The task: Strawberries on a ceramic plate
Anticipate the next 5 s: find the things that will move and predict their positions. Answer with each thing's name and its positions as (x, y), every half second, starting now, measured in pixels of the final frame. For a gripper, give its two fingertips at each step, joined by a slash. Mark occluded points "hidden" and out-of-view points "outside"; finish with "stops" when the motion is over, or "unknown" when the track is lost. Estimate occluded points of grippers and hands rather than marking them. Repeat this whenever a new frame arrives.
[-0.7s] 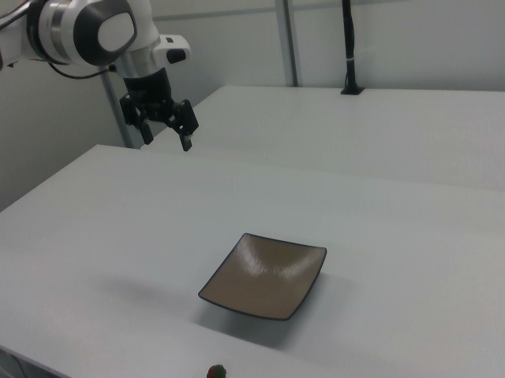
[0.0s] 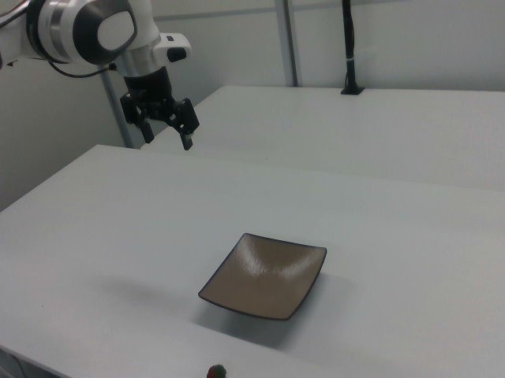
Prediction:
red strawberry: (216, 374) (216, 374) (216, 374) (216, 374) (216, 374) (216, 374) (216, 374) (216, 374) (216, 374) (218, 374) (216, 354)
gripper: (188, 148)/(153, 142) (184, 151)/(146, 148) (174, 180)/(130, 179) (180, 220)/(132, 219) (195, 265)/(144, 270) (219, 307)/(169, 316) (237, 344)/(187, 352) (243, 363)/(194, 372) (237, 373)/outside (229, 376)/outside (227, 369)/(210, 372)

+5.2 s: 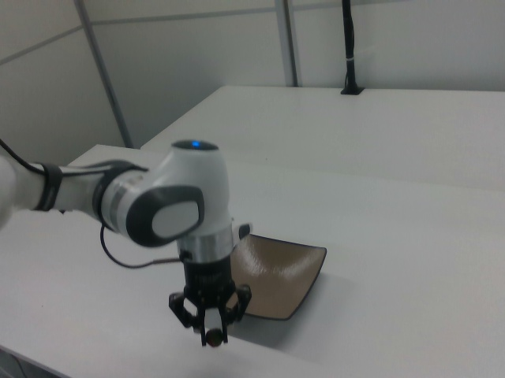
red strawberry: (214, 338) (213, 282) (213, 226) (227, 227) (246, 248) (265, 269) (266, 273) (265, 276) stops
gripper: (225, 341)/(207, 344) (215, 266)/(197, 268) (218, 218)/(200, 219) (253, 226)/(236, 227) (270, 254)/(255, 255) (273, 272)/(258, 273) (280, 276)/(249, 279) (282, 240)/(241, 243) (239, 178)/(196, 179) (185, 160)/(146, 159) (183, 157)/(146, 156)

